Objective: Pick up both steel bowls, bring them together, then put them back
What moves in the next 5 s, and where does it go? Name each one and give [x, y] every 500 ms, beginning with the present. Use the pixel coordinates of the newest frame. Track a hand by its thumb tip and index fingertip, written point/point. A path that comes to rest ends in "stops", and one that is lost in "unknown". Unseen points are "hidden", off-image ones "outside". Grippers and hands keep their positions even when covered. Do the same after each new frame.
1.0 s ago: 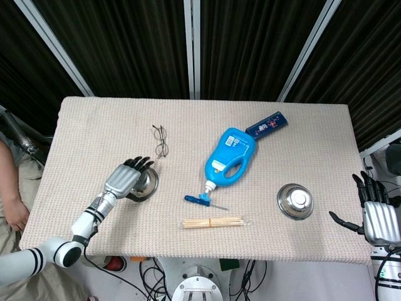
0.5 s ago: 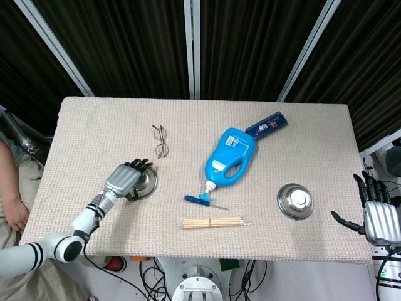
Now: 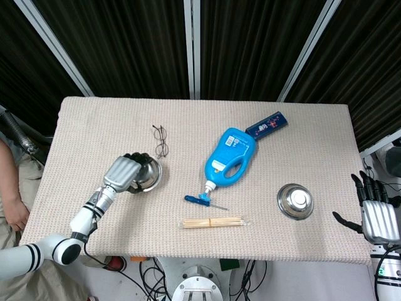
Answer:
steel bowl: [145, 174] [120, 151] [122, 151] [123, 152] [123, 152] [138, 149] [161, 145] [178, 137] [169, 129] [178, 131] [184, 132]
steel bowl: [295, 201] [295, 201] [295, 201] [295, 201] [297, 204] [287, 165] [242, 136] [205, 125] [205, 125] [200, 126] [201, 128]
left robot hand: [140, 190]/[150, 158] [130, 172]/[120, 133] [132, 171]/[122, 133] [133, 172]/[125, 135] [133, 171]/[124, 134] [148, 171]/[138, 129] [172, 169]/[162, 123] [189, 163]/[180, 113] [182, 155]/[170, 105] [190, 159]/[179, 107] [195, 159]/[185, 108]
right robot hand: [333, 212]/[352, 174] [308, 216]/[312, 176] [293, 211]/[291, 179] [297, 218]/[293, 184] [297, 218]/[292, 187] [282, 182]/[286, 146] [241, 156]/[246, 116] [204, 145]/[206, 104] [206, 145]/[204, 103] [200, 145]/[197, 106] [201, 147]/[199, 107]

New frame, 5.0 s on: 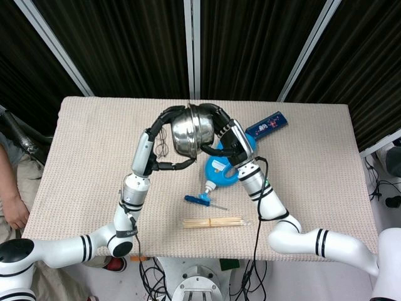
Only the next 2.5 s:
steel bowl: [184, 132] [146, 132] [110, 176] [113, 177] [116, 177] [118, 177]
steel bowl: [201, 128] [248, 124] [296, 174] [295, 180] [294, 185] [293, 190]
left robot hand: [195, 159]/[185, 108] [155, 156]/[146, 111] [110, 193]/[115, 161] [103, 197]/[100, 161] [96, 201]/[85, 162] [91, 204]/[73, 163]
right robot hand: [201, 147]/[199, 107] [244, 144]/[246, 105] [293, 190]/[298, 156] [303, 201]/[315, 164] [314, 211]/[333, 173] [323, 219]/[347, 181]

